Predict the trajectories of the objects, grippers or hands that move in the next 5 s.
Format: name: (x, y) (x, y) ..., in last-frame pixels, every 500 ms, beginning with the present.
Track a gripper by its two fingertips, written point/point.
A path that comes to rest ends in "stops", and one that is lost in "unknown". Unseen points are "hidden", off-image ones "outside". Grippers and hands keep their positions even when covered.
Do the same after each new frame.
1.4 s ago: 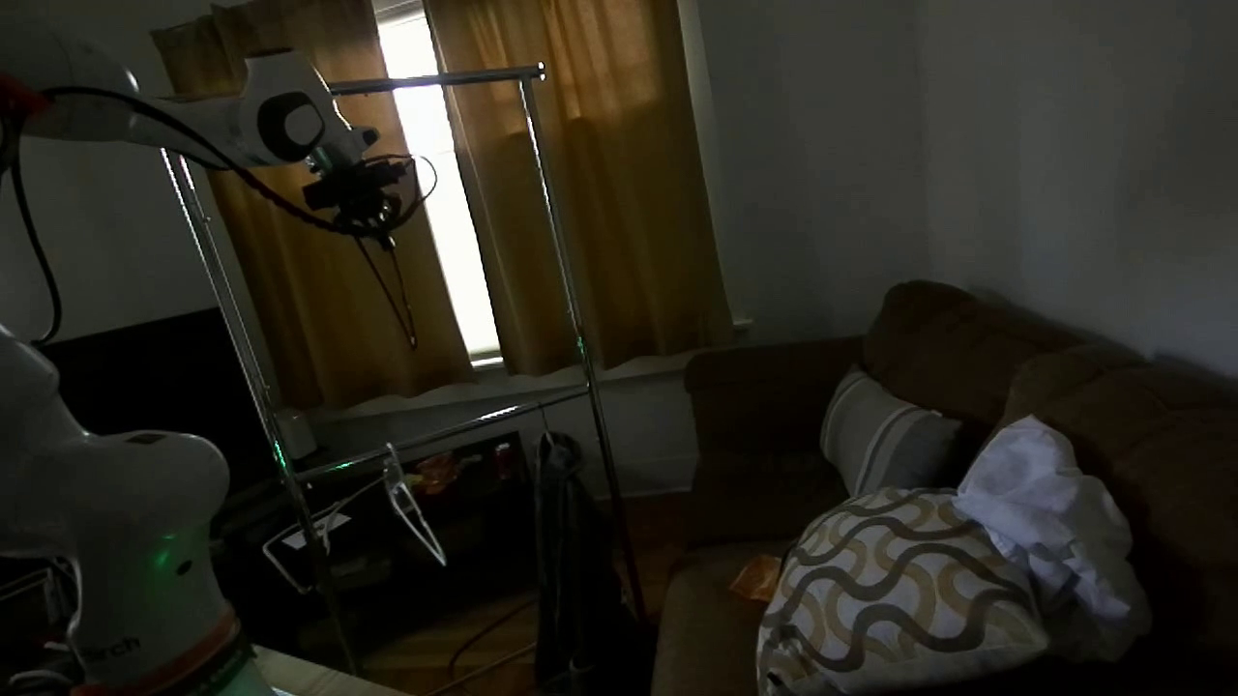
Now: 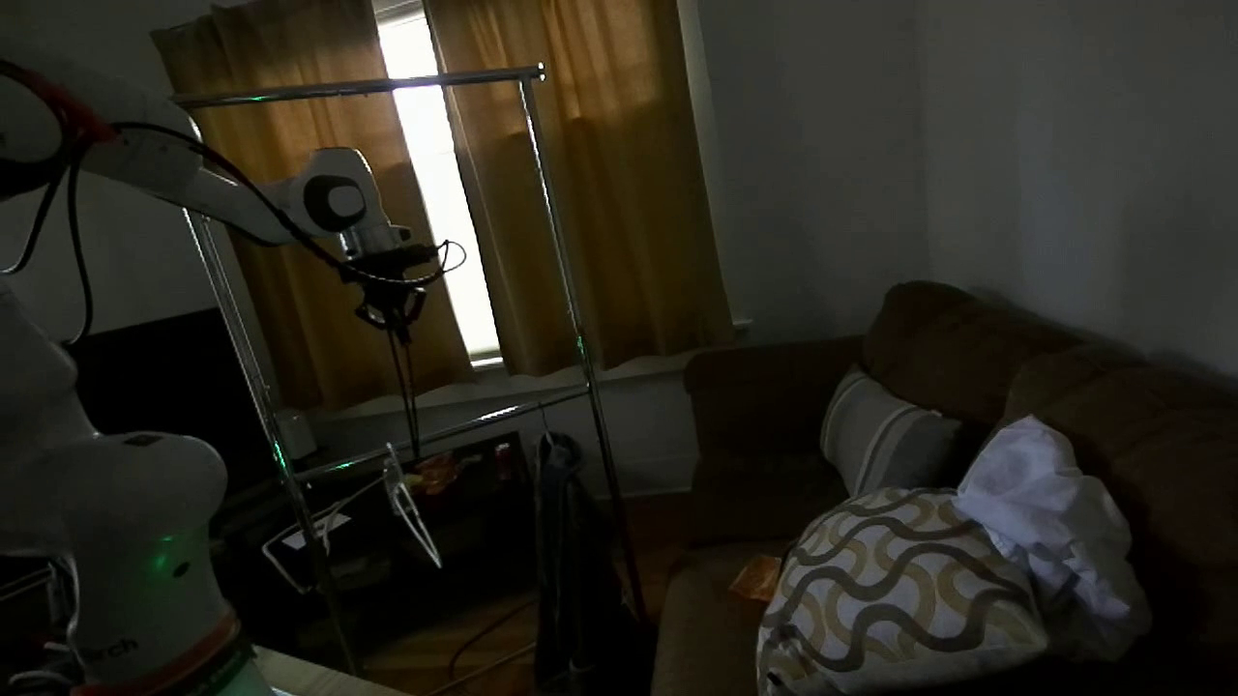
black clothes hanger: (404, 389) (426, 414) (437, 423) (435, 426) (429, 440) (432, 452) (444, 459) (450, 463) (449, 467) (448, 472) (448, 478)
gripper: (411, 343)/(407, 344) (430, 369)/(426, 371) (436, 378)/(433, 380) (434, 383)/(431, 385) (431, 410)/(428, 411) (434, 429)/(430, 431) (448, 437)/(445, 439) (454, 439)/(451, 441) (452, 453)/(448, 454) (451, 459)/(447, 461) (460, 460)/(436, 469)

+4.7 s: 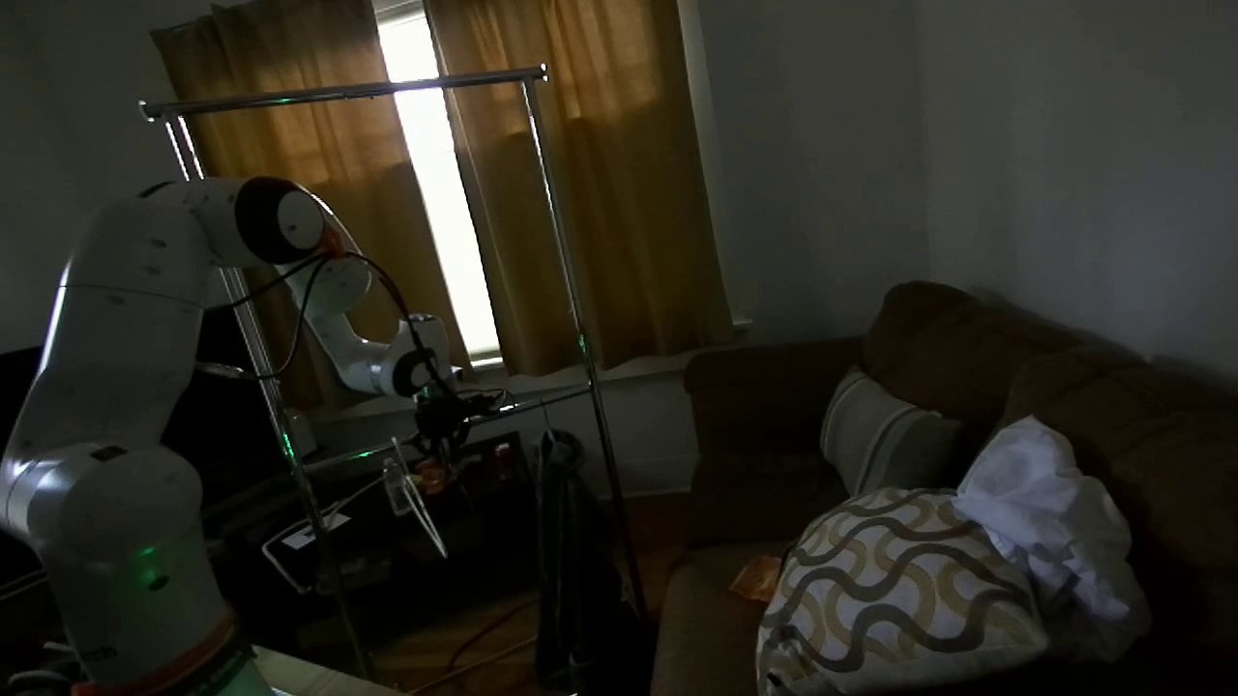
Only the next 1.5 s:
gripper: (454, 461)/(442, 465) (465, 458)/(432, 469) (461, 447)/(421, 458) (454, 423)/(413, 433)

